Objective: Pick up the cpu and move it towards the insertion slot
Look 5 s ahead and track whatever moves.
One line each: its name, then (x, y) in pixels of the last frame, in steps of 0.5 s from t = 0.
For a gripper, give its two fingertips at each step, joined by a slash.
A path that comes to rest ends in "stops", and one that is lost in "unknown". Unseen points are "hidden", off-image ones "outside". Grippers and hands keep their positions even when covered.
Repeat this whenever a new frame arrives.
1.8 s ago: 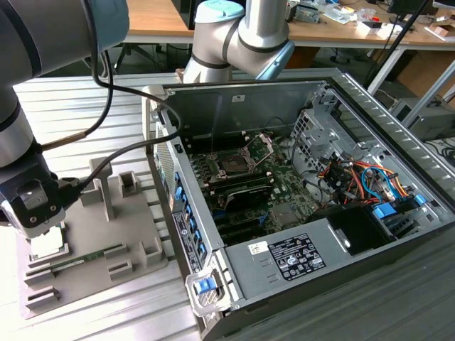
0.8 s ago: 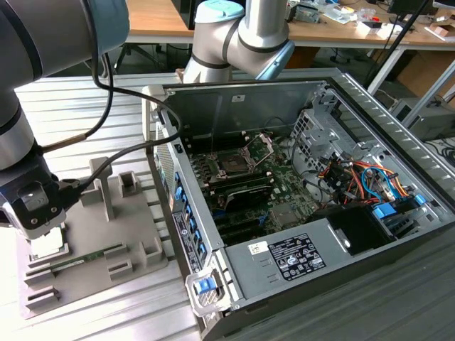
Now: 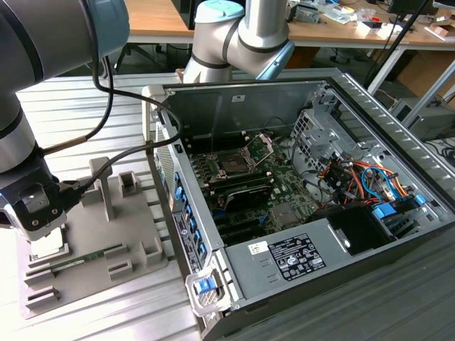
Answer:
gripper: (44, 230)/(44, 230) (45, 231)/(44, 231) (43, 231)/(42, 232) (43, 232)/(43, 233) (44, 233)/(43, 233) (43, 234)/(43, 234) (42, 235)/(42, 235) (43, 236)/(43, 236) stops

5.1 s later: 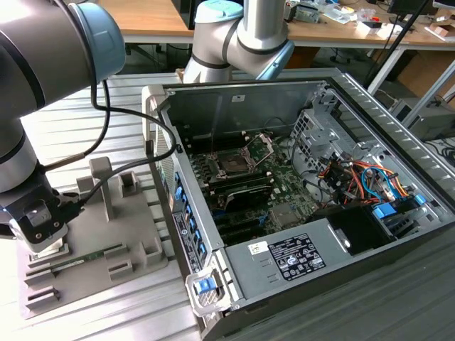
gripper: (45, 239)/(45, 239) (45, 240)/(45, 240) (46, 240)/(45, 240) (46, 240)/(45, 241) (51, 239)/(40, 242) (59, 236)/(31, 244) (63, 235)/(26, 245) stops

